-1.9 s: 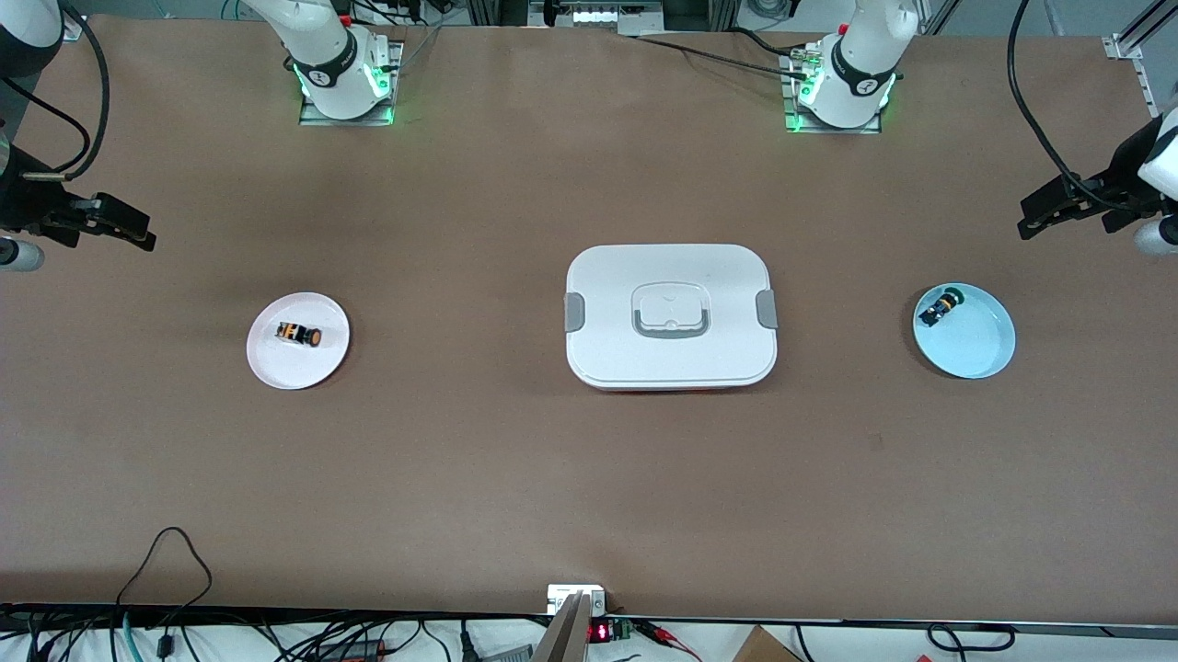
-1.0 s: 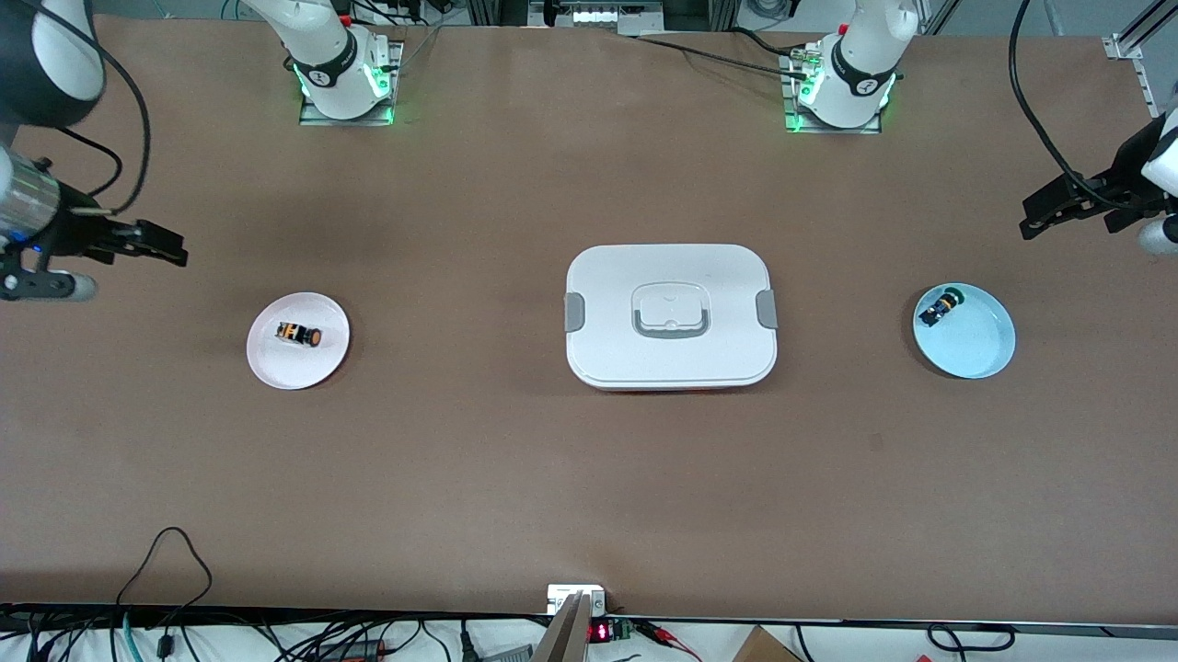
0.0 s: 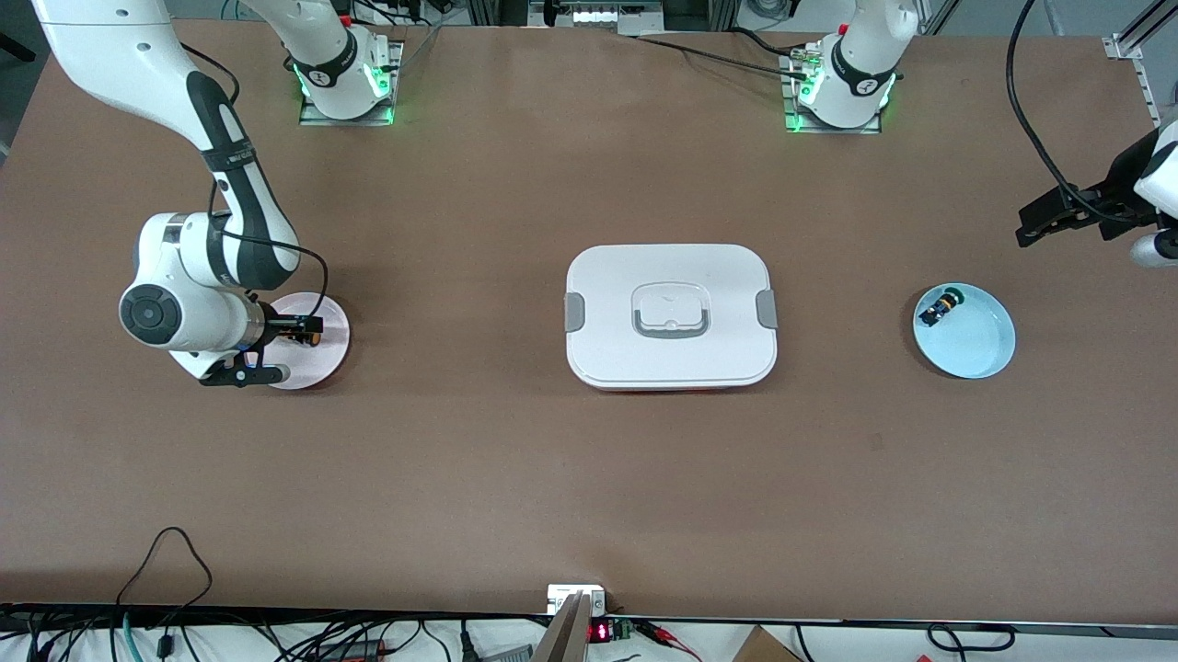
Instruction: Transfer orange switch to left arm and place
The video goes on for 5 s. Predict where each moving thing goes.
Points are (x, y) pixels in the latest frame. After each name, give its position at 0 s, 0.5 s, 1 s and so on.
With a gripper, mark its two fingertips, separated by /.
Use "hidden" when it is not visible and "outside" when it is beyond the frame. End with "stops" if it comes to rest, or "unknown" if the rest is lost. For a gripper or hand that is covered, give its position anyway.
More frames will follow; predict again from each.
orange and black switch: (298, 333) (298, 333) (298, 333) (298, 333) (298, 333) (298, 333) (298, 333) (298, 333) (298, 333) (333, 340) (369, 348)
robot's right gripper: (263, 328)/(312, 327) (257, 335)/(306, 335) (263, 326)/(310, 329) (262, 324)/(308, 327) (264, 326)/(311, 329) (269, 328)/(316, 329) (270, 332)/(317, 330) (276, 332)/(314, 331) (279, 333)/(315, 332) (301, 335)/(339, 330) (346, 360)/(387, 339)

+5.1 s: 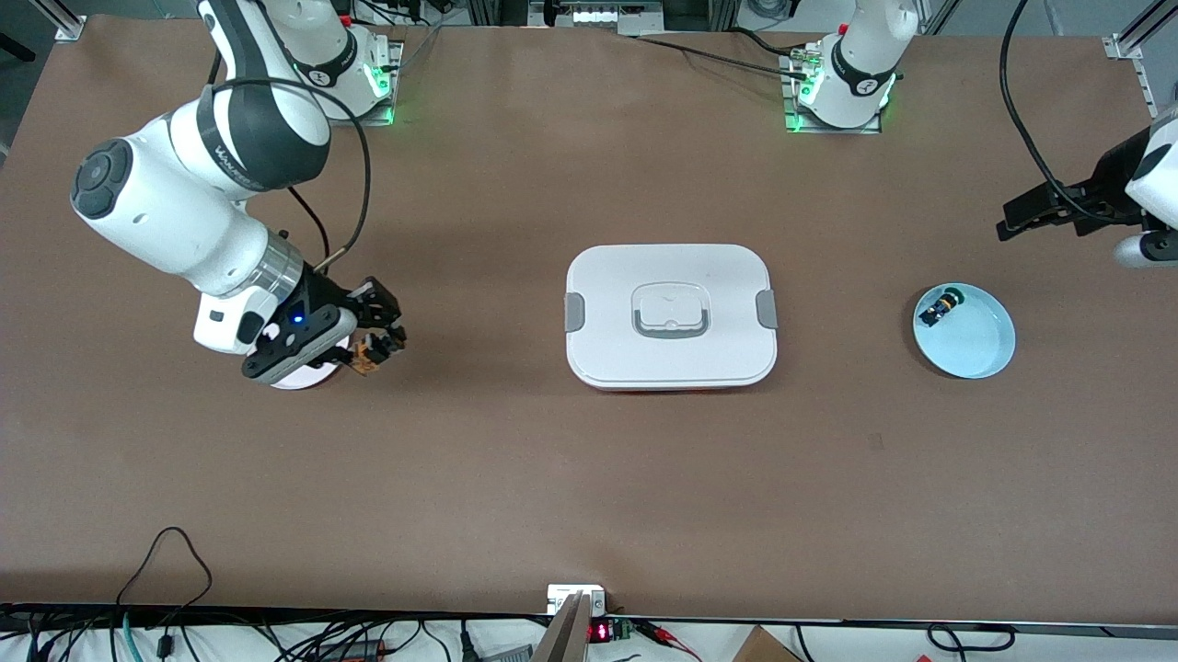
orange and black switch: (375, 349) (482, 306) (570, 270) (635, 244) (684, 225) (687, 226) (690, 227) (693, 229) (694, 231) (695, 232) (706, 231)
robot's left gripper: (1002, 233)/(1073, 230) (968, 207)/(1021, 208) (908, 194)/(926, 203) (850, 220)/(832, 231) (758, 229)/(738, 244) (721, 221)/(708, 239) (694, 219)/(687, 236) (674, 218)/(670, 232) (679, 223)/(675, 236) stops
robot's right gripper: (357, 363)/(397, 338) (480, 339)/(507, 293) (575, 291)/(587, 238) (637, 269)/(644, 213) (695, 257)/(699, 200) stops

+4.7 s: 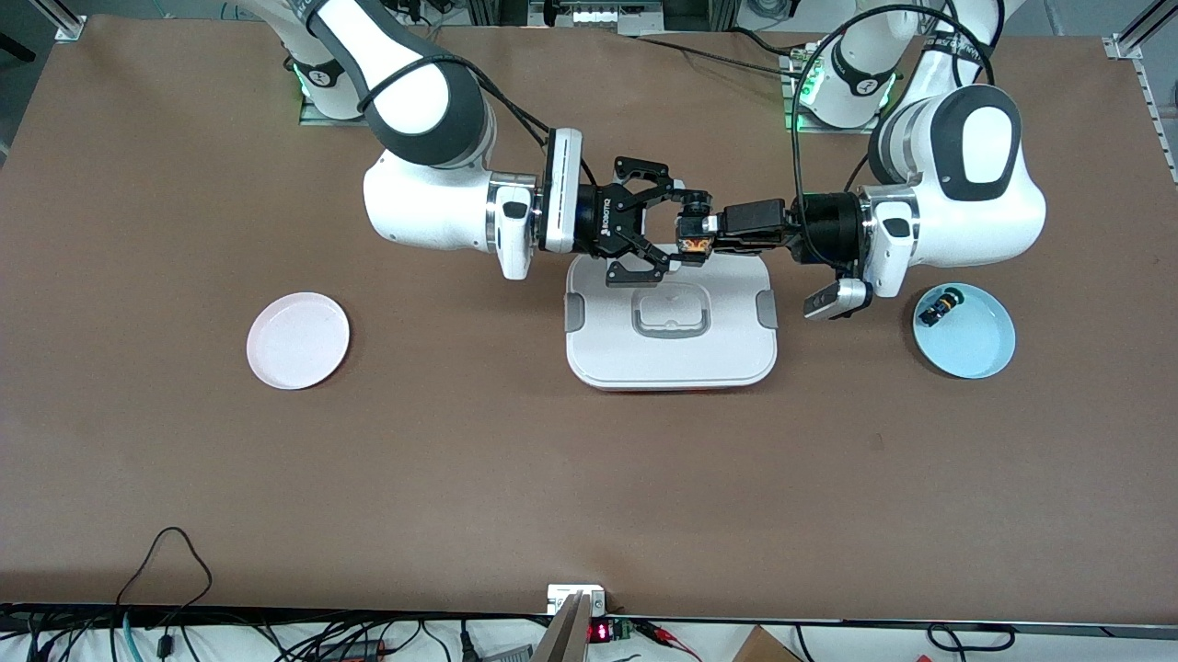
orange and black switch: (696, 232) (716, 231) (778, 242) (895, 270) (976, 302) (987, 326) (984, 333) stops
robot's left gripper: (679, 229)/(676, 237) (686, 231)/(683, 239) (760, 249)/(762, 257) (875, 269)/(889, 273) (965, 308)/(984, 311) (981, 339)/(999, 344) (973, 338)/(991, 344) (958, 337)/(991, 348) (969, 340)/(1019, 358) (1009, 328)/(1079, 353) (1051, 241)/(1139, 254)
robot's right gripper: (704, 257)/(707, 201) (699, 266)/(702, 192) (687, 280)/(693, 206) (564, 354)/(583, 288) (456, 369)/(483, 319) (409, 329)/(443, 303) (314, 266)/(363, 258) (147, 242)/(216, 243) (82, 256)/(152, 263) (85, 251)/(154, 256) (83, 239)/(151, 244)

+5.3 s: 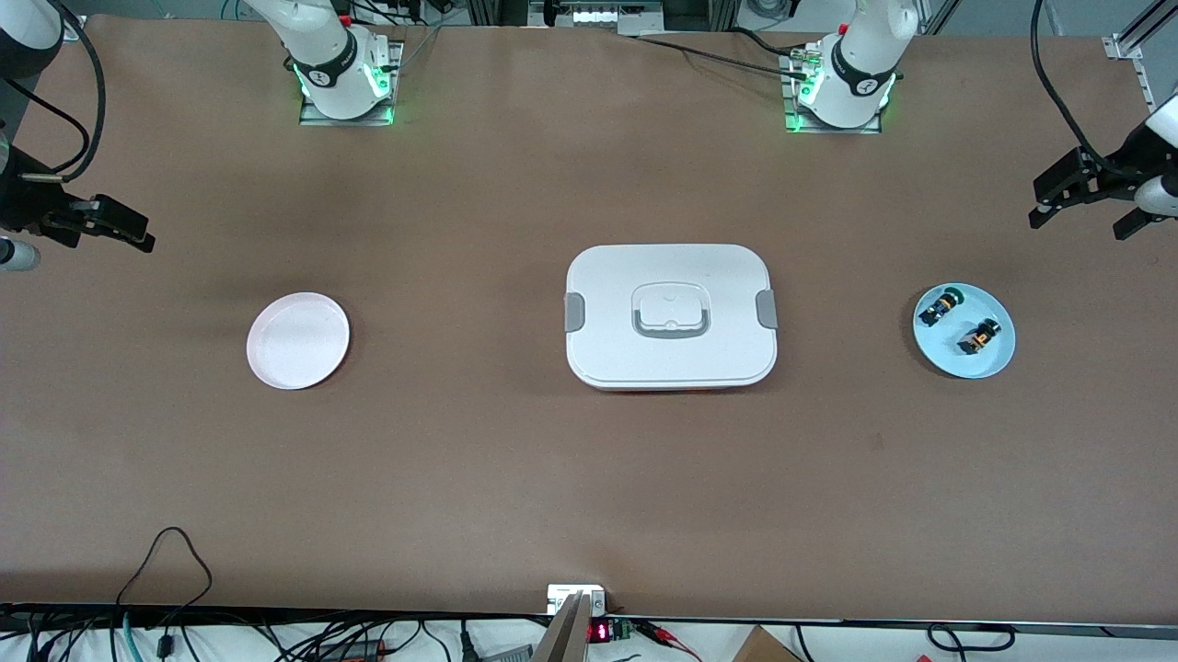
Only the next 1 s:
robot's left gripper: (1034, 223)/(1113, 234) (1019, 209)/(1093, 215) (1020, 216)/(1094, 221)

